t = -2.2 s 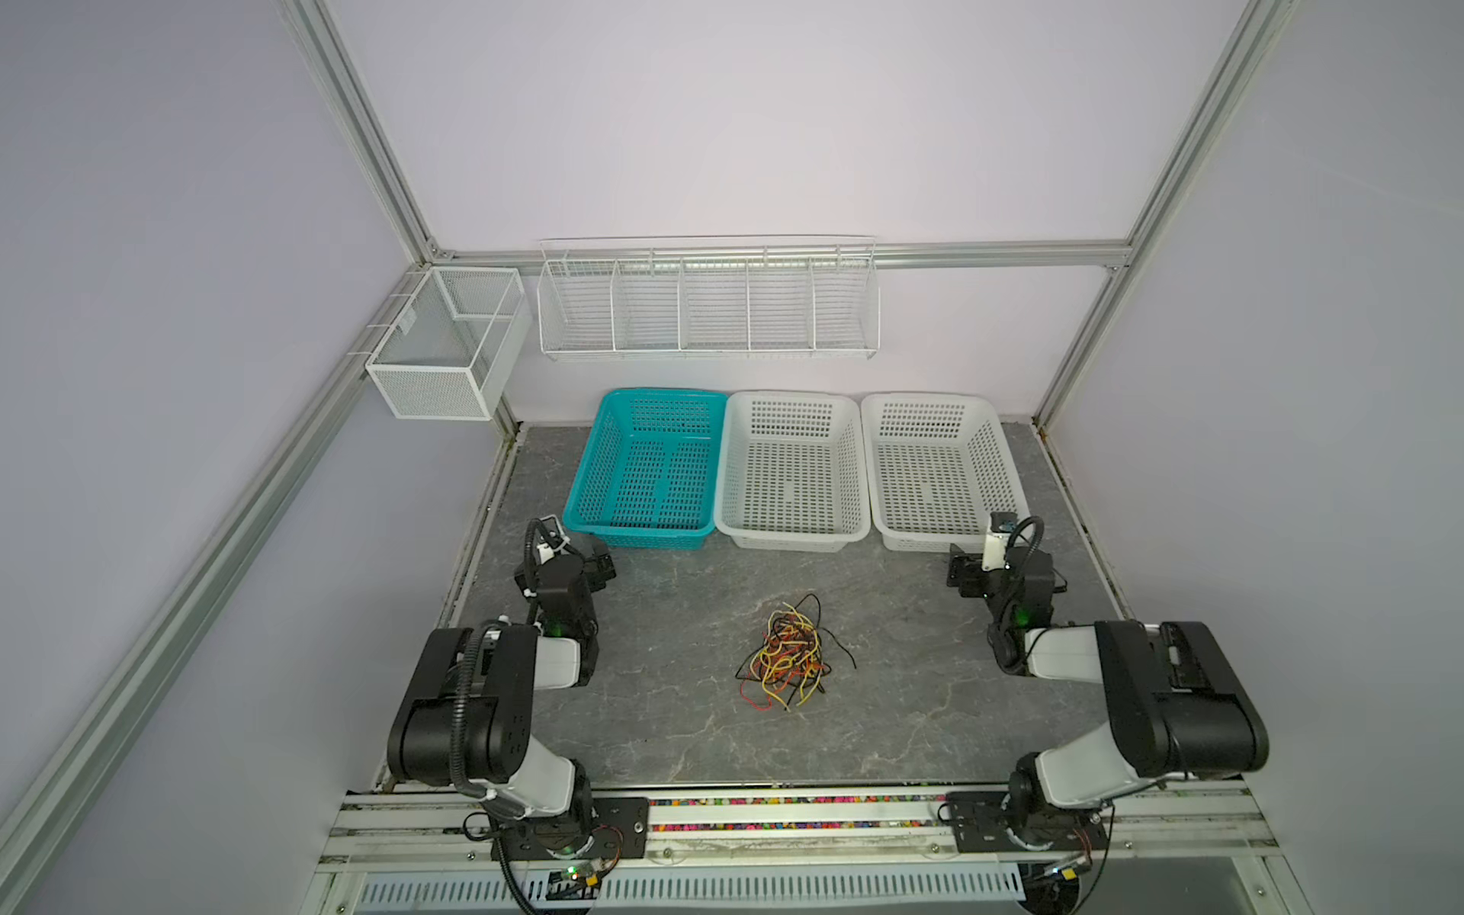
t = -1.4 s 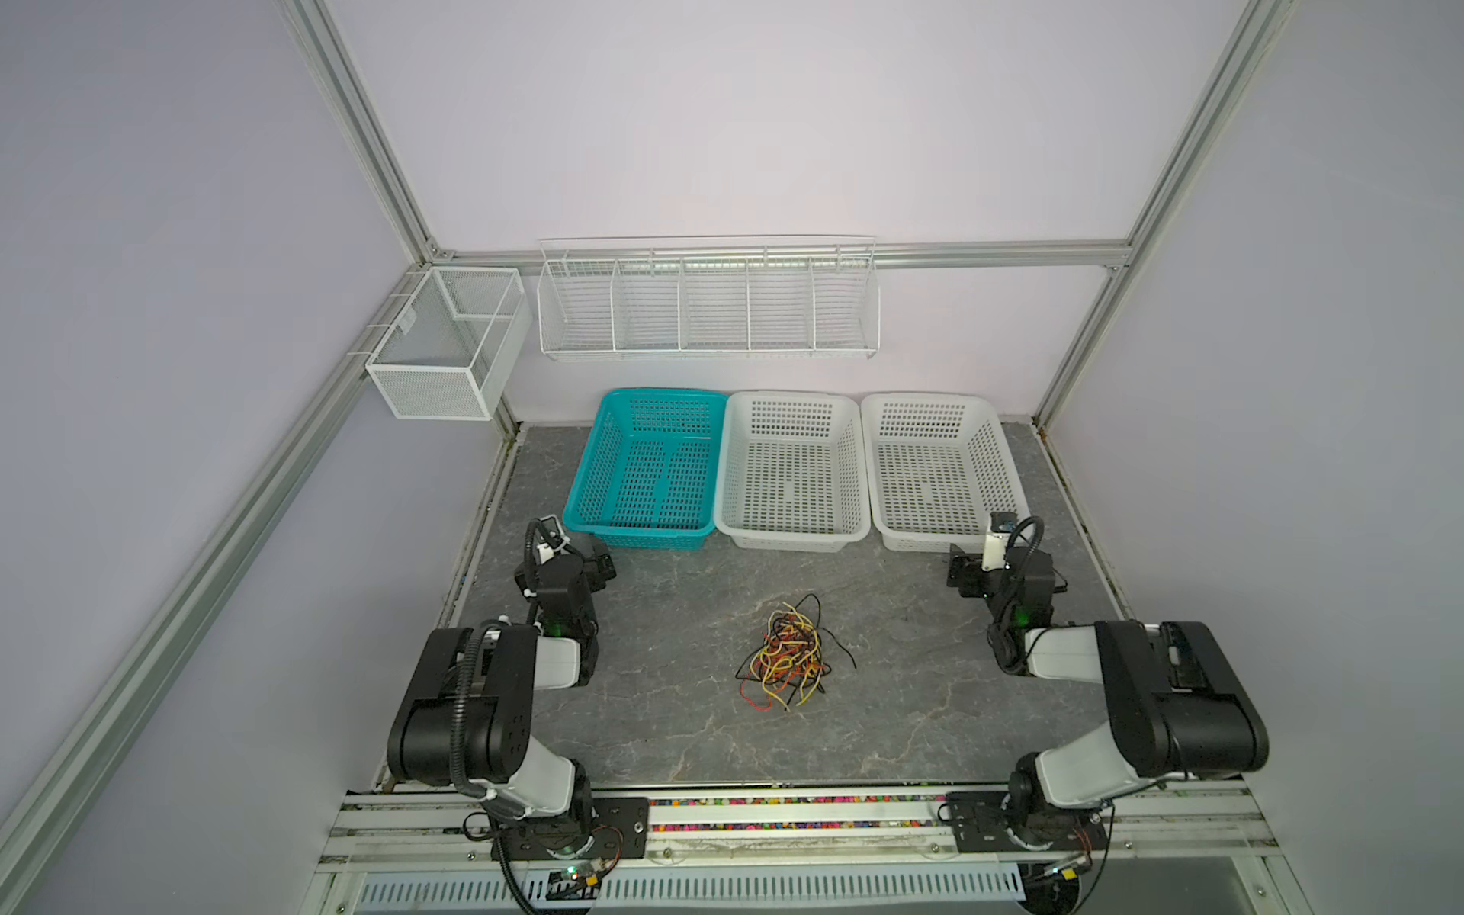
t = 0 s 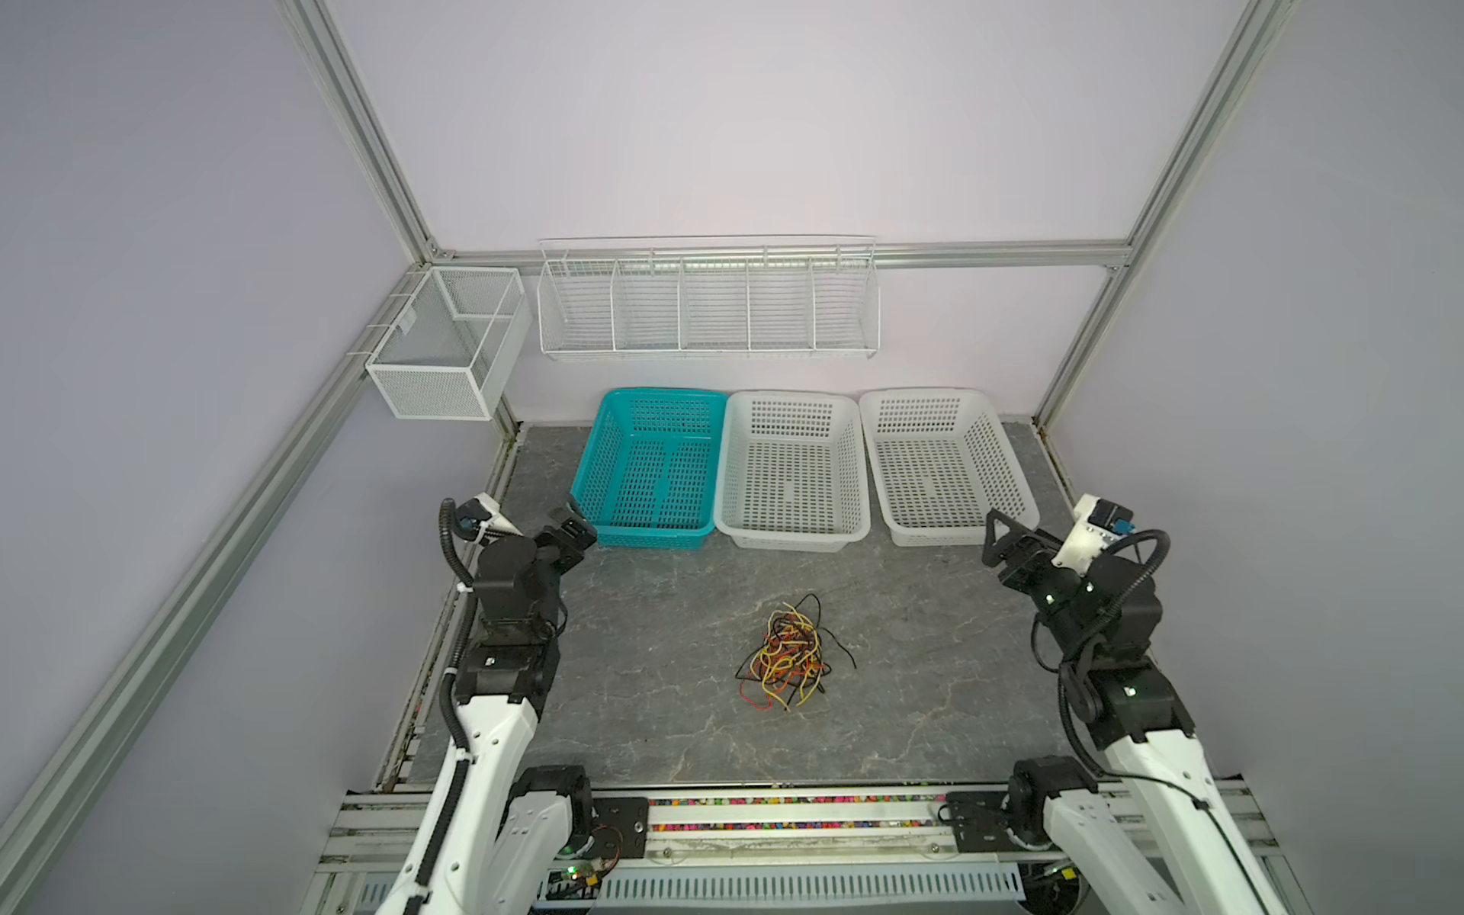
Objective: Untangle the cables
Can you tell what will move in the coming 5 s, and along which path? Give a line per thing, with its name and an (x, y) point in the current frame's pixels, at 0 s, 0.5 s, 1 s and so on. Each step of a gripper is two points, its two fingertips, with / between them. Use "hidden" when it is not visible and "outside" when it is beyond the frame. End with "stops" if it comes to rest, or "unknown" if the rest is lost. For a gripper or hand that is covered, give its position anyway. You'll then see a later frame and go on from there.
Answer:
yellow cable: (787, 657) (787, 657) (772, 651) (759, 650) (754, 663) (751, 673) (750, 667) (745, 673) stops
red cable: (787, 666) (787, 666) (769, 661) (754, 659) (751, 672) (748, 683) (748, 678) (745, 682) stops
black cable: (801, 640) (801, 640) (778, 637) (758, 636) (752, 650) (746, 662) (749, 655) (747, 659) (747, 661) (751, 663) (757, 667)
black cable: (785, 652) (785, 652) (766, 648) (749, 648) (744, 662) (740, 674) stops
left gripper: (570, 506)/(595, 533) (638, 567)/(652, 599) (671, 605)/(681, 635) (700, 638)/(707, 666) (712, 650)/(719, 676) (723, 661)/(730, 686) (721, 665)/(730, 690) (717, 675)/(726, 700) (713, 683)/(721, 706) stops
right gripper: (993, 512)/(986, 560) (826, 638)/(860, 677) (806, 641)/(831, 675) (788, 644)/(807, 674) (780, 649)/(805, 682) (774, 653)/(804, 688) (780, 652)/(808, 690) (775, 660)/(804, 695) (774, 663)/(800, 692) (764, 655)/(787, 678) (747, 644)/(768, 664)

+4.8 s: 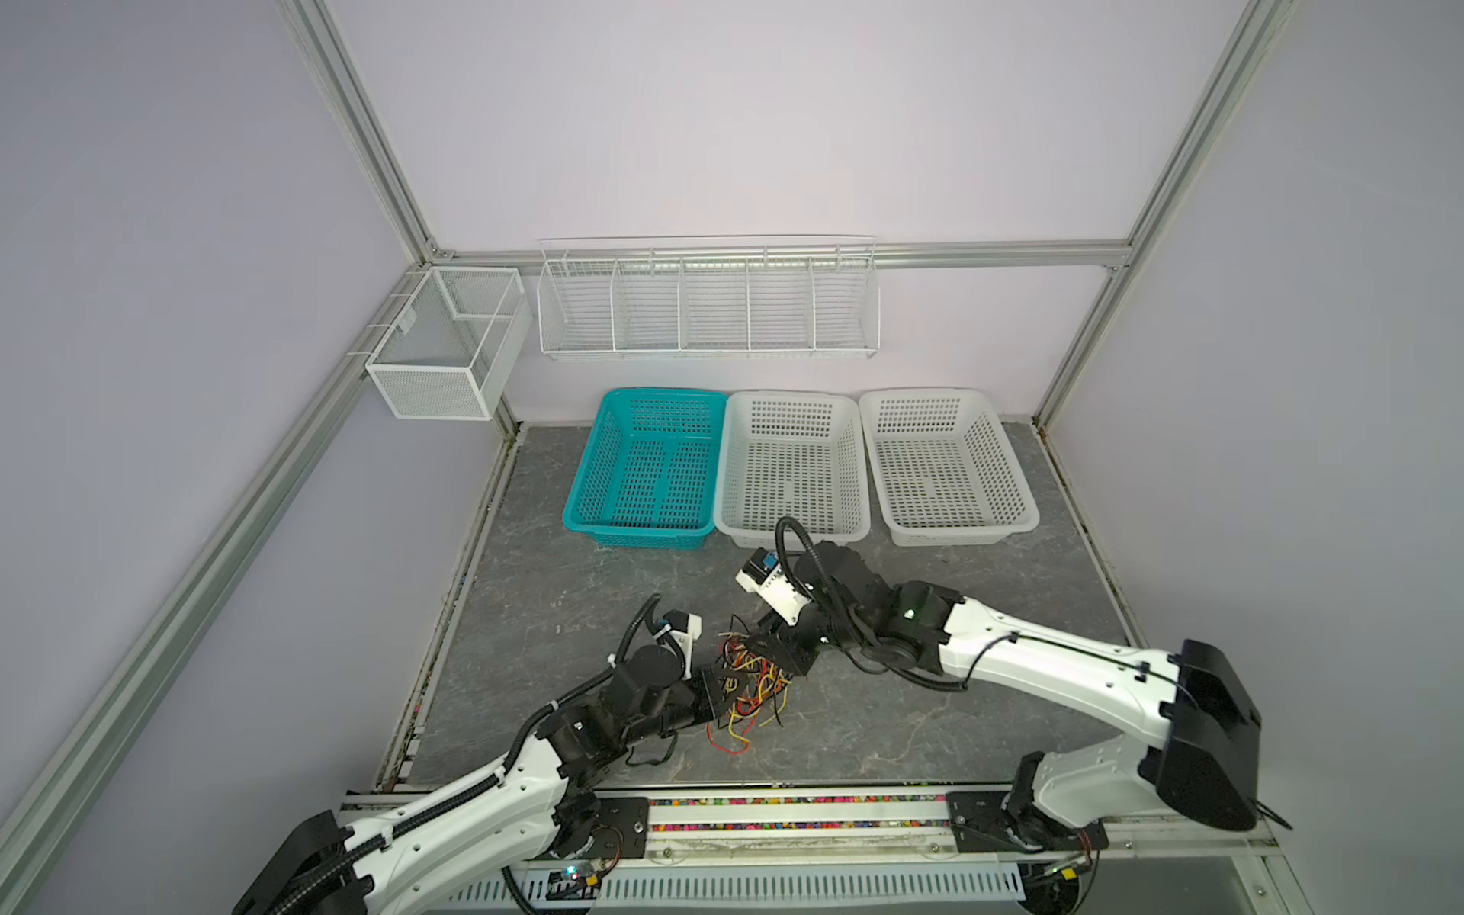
yellow cable: (748, 682) (750, 686) (760, 682) (762, 679) (762, 683) (769, 680) (774, 681) (795, 667) (831, 650) stops
red cable: (743, 689) (748, 691) (757, 689) (760, 686) (759, 690) (765, 687) (770, 688) (792, 675) (826, 651) (815, 661) (821, 662)
black cable: (755, 666) (760, 670) (766, 659) (771, 663) (771, 664) (776, 660) (781, 659) (801, 641) (842, 631) (830, 627) (830, 627)
black cable: (748, 673) (753, 673) (771, 638) (798, 629) (746, 648) (753, 649) (757, 650) (770, 644) (807, 650) (790, 638) (796, 636)
left gripper: (721, 689)/(725, 709) (721, 691)/(725, 709) (730, 689)/(732, 707) (737, 689)/(739, 705) (735, 686)/(737, 702) (742, 679)/(744, 697) (755, 675)/(756, 690) (758, 678)/(759, 686) (789, 666)/(789, 673) (786, 665)/(789, 681) (800, 662)/(802, 693)
right gripper: (748, 643)/(773, 668) (746, 645)/(760, 659) (796, 579)/(801, 586) (872, 540)/(876, 547) (857, 576)/(864, 587) (796, 630)/(812, 653) (777, 637)/(792, 657) (800, 605)/(807, 612) (811, 584)/(816, 590) (807, 586)/(811, 593) (801, 588)/(805, 595)

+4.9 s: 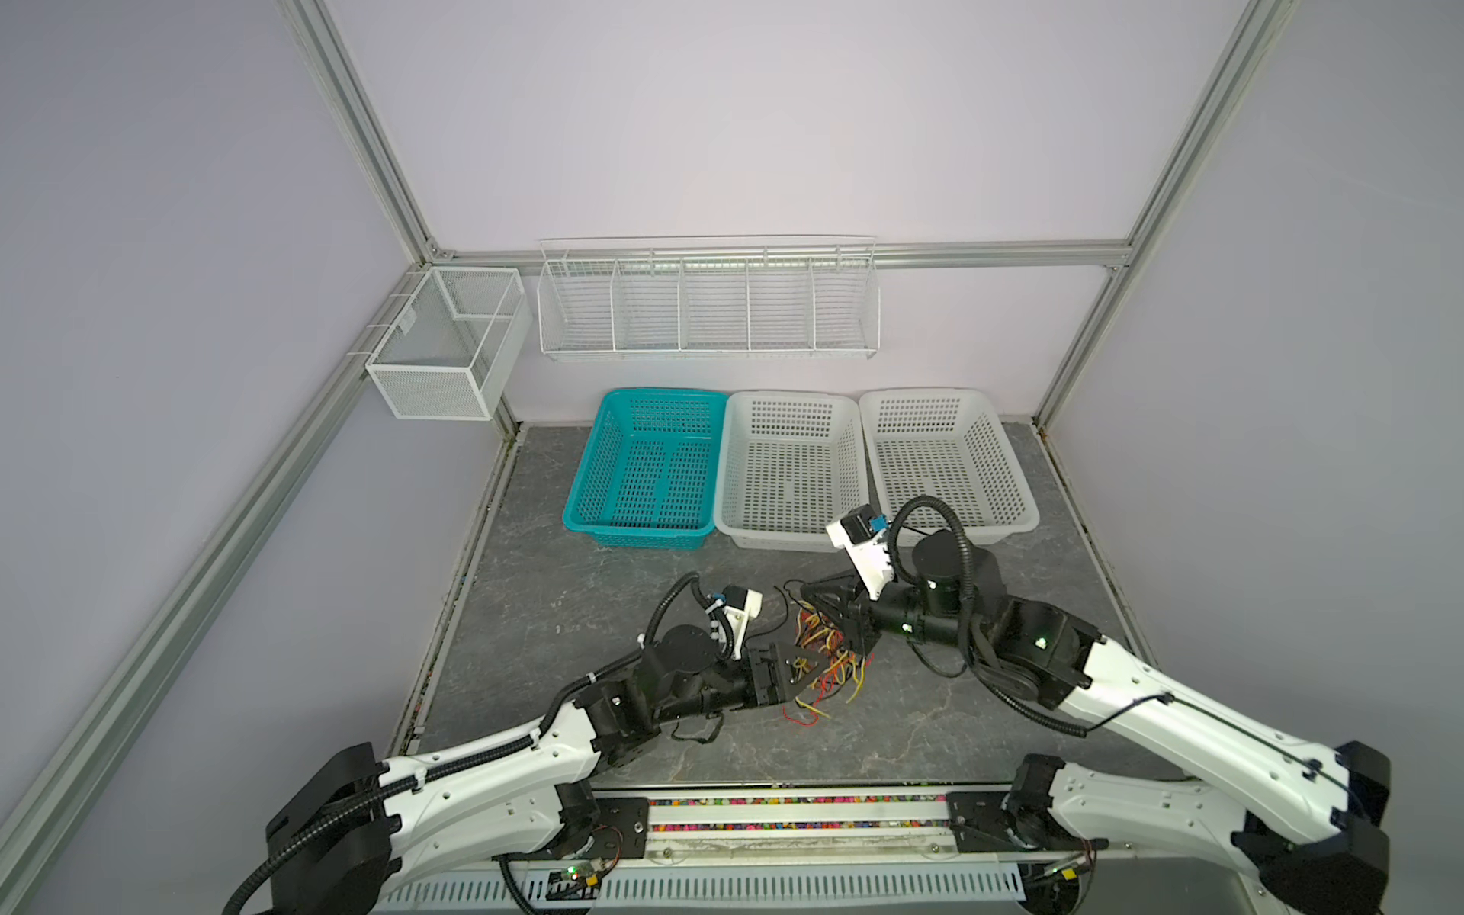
yellow cable: (826, 659) (826, 657) (821, 659) (821, 654) (782, 673) (844, 659) (847, 656) (861, 673) (876, 701) (861, 705) (839, 697)
red cable: (821, 661) (819, 663) (814, 663) (805, 661) (769, 682) (828, 675) (834, 667) (856, 671) (883, 683) (869, 686) (848, 675)
black cable: (830, 627) (830, 627) (828, 631) (833, 624) (842, 606) (892, 588) (931, 583) (936, 619) (912, 681) (896, 699) (875, 697)
black cable: (796, 636) (798, 638) (794, 638) (796, 643) (773, 654) (789, 657) (777, 650) (776, 651) (783, 656) (776, 654) (766, 659)
left gripper: (796, 659)/(798, 691) (817, 673)/(814, 700) (796, 677)/(794, 698) (780, 682)/(778, 693) (743, 695)/(741, 705) (734, 693)/(734, 700) (714, 681)/(714, 687) (706, 668)/(706, 675) (705, 658)/(705, 665) stops
right gripper: (801, 588)/(805, 595) (801, 590)/(805, 597) (803, 599)/(808, 606) (830, 602)/(835, 608) (899, 556)/(904, 565) (958, 524)/(961, 533) (1047, 521)/(1050, 531) (1017, 557)/(1022, 567) (902, 625)/(911, 638) (865, 677)/(884, 703) (852, 677)/(865, 697)

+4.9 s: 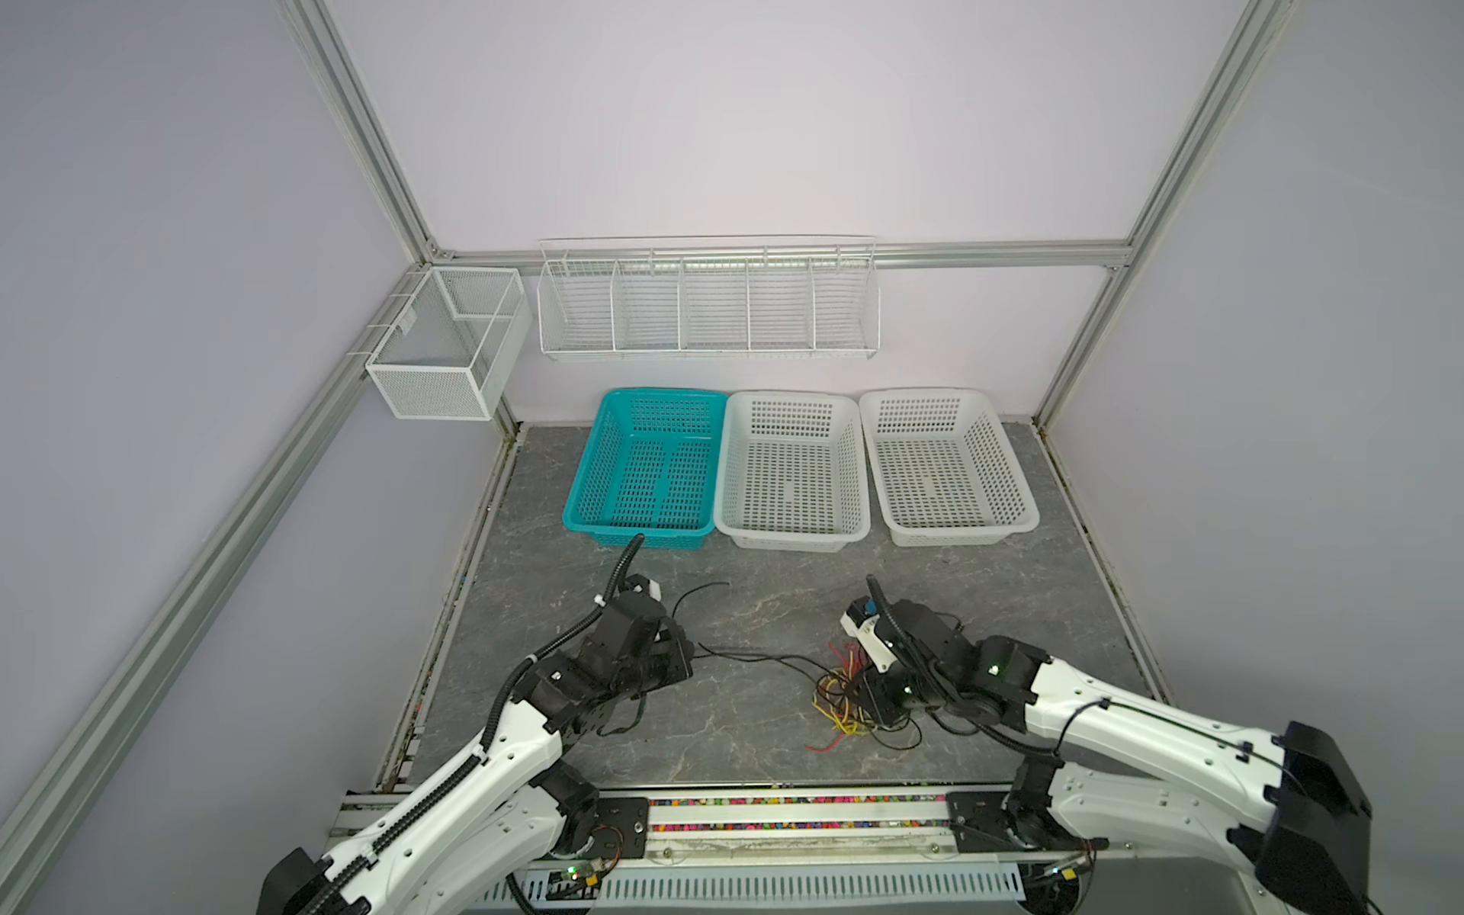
yellow cable: (846, 705) (791, 647) (774, 638) (778, 637) (783, 637) (783, 647) (776, 643) (785, 640) (791, 640) (790, 642) (779, 643)
red cable: (856, 684) (796, 615) (775, 602) (778, 602) (809, 608) (834, 628) (827, 634) (823, 637) (823, 638) (821, 638) (809, 642)
black cable: (881, 705) (837, 651) (818, 631) (817, 622) (840, 632) (854, 647) (849, 652) (840, 660) stops
black cable: (771, 654) (731, 687) (729, 691) (741, 683) (738, 658) (725, 657) (722, 649) (732, 652) stops
left gripper: (693, 652)/(693, 659) (743, 640)/(748, 655) (760, 642)/(765, 656) (757, 648)/(760, 657) (727, 647)/(730, 653) (697, 639)/(699, 646) (690, 621)/(692, 628) (708, 616)/(710, 623) stops
right gripper: (858, 684)/(872, 705) (812, 631)/(822, 645) (791, 624)/(798, 634) (801, 623)/(806, 632) (852, 622)/(857, 631) (894, 633)/(898, 642) (893, 640)/(897, 650) (872, 637)/(892, 664) (828, 657)/(852, 684) (791, 657)/(814, 688) (787, 658)/(804, 687)

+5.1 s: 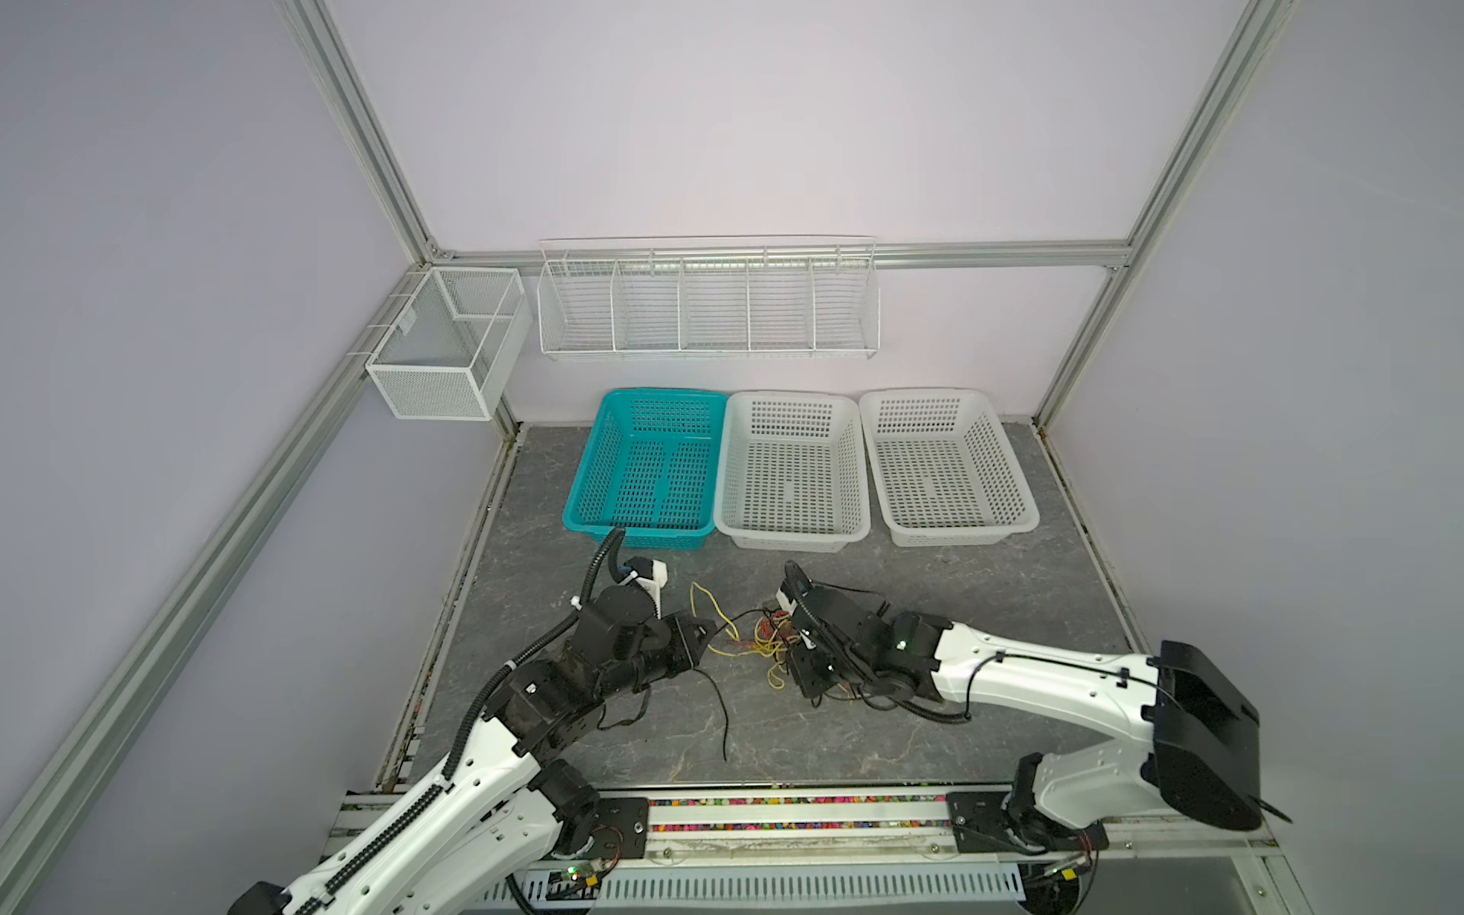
yellow cable: (778, 643) (801, 639) (803, 657) (790, 661) (782, 666) (780, 670) (779, 672) stops
red cable: (808, 643) (848, 639) (853, 652) (821, 658) (802, 662) stops
black cable: (828, 661) (856, 642) (860, 657) (823, 681) (799, 691) (791, 691) (789, 688) (789, 684) (789, 682) (785, 677) (844, 595)
black cable: (732, 659) (738, 652) (748, 663) (730, 670) (713, 682) (704, 693) stops
left gripper: (711, 627)/(714, 634) (703, 652)/(703, 659) (698, 673)/(698, 679) (703, 641)/(706, 661) (721, 629)/(724, 656) (749, 634)/(752, 661) (753, 646)/(755, 669) (748, 659)/(748, 677) (748, 666)/(748, 679) (739, 670)/(739, 682) (734, 679)/(734, 691)
right gripper: (787, 659)/(803, 686) (821, 625)/(833, 646) (872, 567)/(876, 576) (847, 620)/(866, 640) (815, 643)/(836, 671) (785, 653)/(803, 681) (772, 646)/(787, 673) (764, 631)/(775, 659) (750, 622)/(769, 647) (773, 627)/(780, 636) (887, 503)/(892, 512)

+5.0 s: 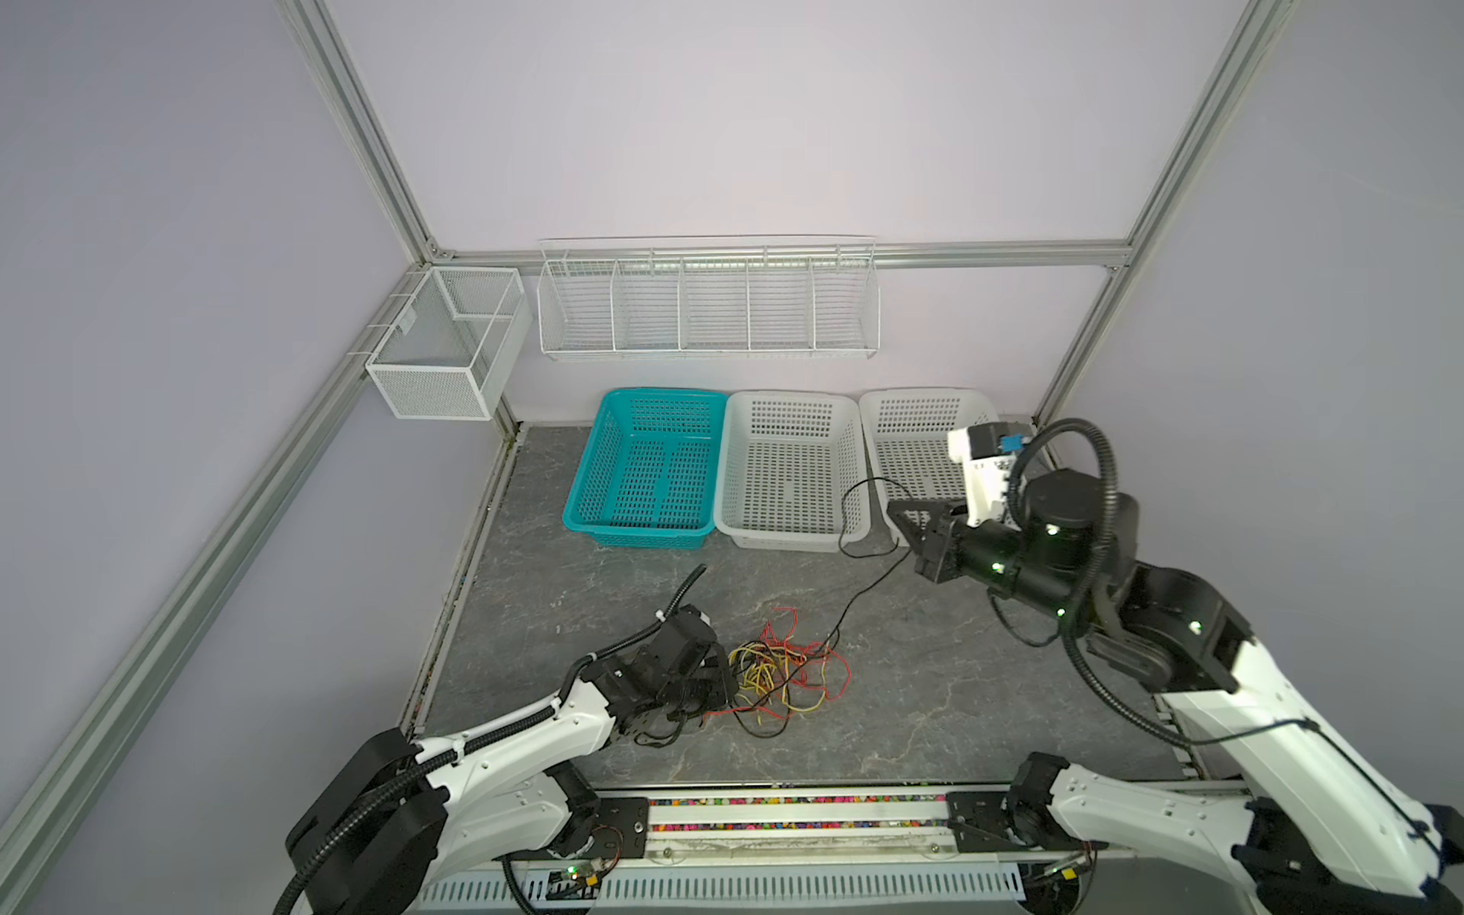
yellow cable: (769, 675) (775, 658) (772, 664) (774, 666) (768, 668) (765, 662) (764, 659) (780, 666) (800, 674) (820, 682) (822, 679)
black cable: (844, 595) (871, 568) (848, 630) (798, 690) (783, 696) (776, 698) (774, 698) (794, 670) (821, 636) (848, 602) (883, 525)
black cable: (695, 700) (699, 698) (698, 700) (697, 698) (696, 700) (694, 700) (693, 700) (717, 714) (748, 732) (778, 749) (803, 738)
left gripper: (734, 679)/(734, 691) (745, 667)/(745, 678) (746, 663)/(747, 678) (753, 636)/(758, 661) (745, 638)/(750, 661) (736, 647)/(739, 667) (734, 650)/(737, 668) (745, 647)/(745, 666) (759, 643)/(756, 664) (773, 639)/(766, 662) (781, 626)/(779, 653)
right gripper: (887, 503)/(892, 512) (947, 486)/(953, 495) (925, 575)/(935, 588) (853, 670)/(874, 691) (792, 725)/(821, 750) (760, 733)/(786, 764) (738, 743)/(767, 775) (762, 693)/(785, 719) (797, 626)/(812, 645) (832, 560)/(839, 571) (859, 474)/(864, 483)

